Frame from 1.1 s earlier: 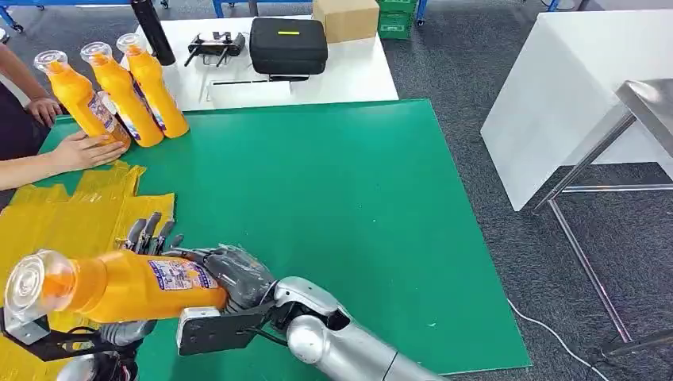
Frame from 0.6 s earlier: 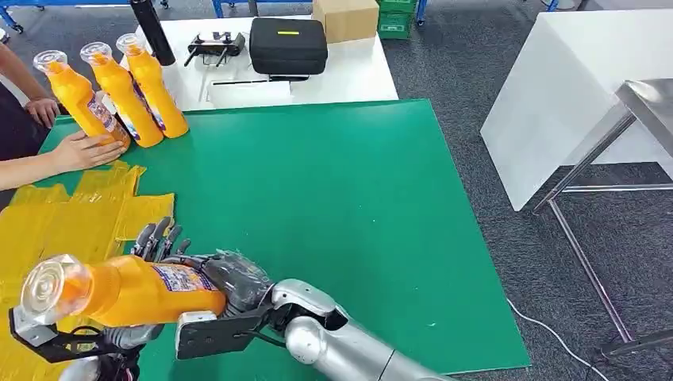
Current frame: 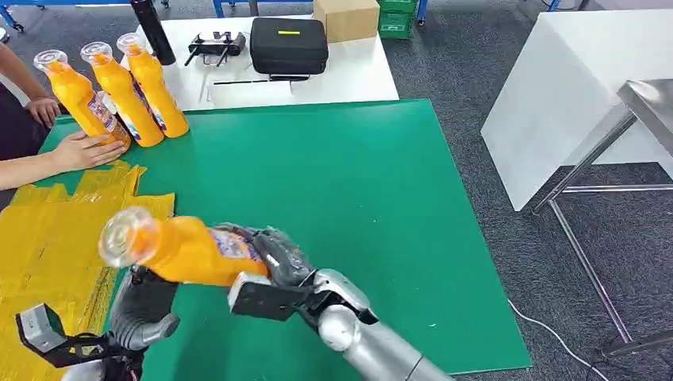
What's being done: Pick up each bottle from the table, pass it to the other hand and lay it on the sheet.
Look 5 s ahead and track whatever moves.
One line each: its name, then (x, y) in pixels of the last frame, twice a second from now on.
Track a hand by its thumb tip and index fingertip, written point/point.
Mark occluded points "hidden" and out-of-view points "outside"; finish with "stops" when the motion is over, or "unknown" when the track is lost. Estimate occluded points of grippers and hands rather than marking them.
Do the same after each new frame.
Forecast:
orange juice bottle: (188, 252) (204, 238) (196, 244) (152, 277) (143, 284) (144, 284) (131, 280) (109, 272) stops
left robot hand: (175, 319)/(147, 241) (176, 319)/(148, 242) (176, 318)/(152, 236) (176, 315)/(161, 219) (176, 314)/(165, 234) (176, 314)/(167, 257) (165, 305)/(157, 262) (145, 291)/(138, 254) (142, 289)/(135, 252) stops
right robot hand: (231, 284)/(212, 229) (239, 278)/(224, 220) (229, 283)/(218, 225) (196, 306)/(186, 252) (189, 311)/(181, 260) (189, 312)/(183, 262) (209, 301)/(207, 242) (241, 281)/(247, 208) (262, 264)/(265, 195) (280, 249)/(279, 187) (299, 234)/(292, 180)

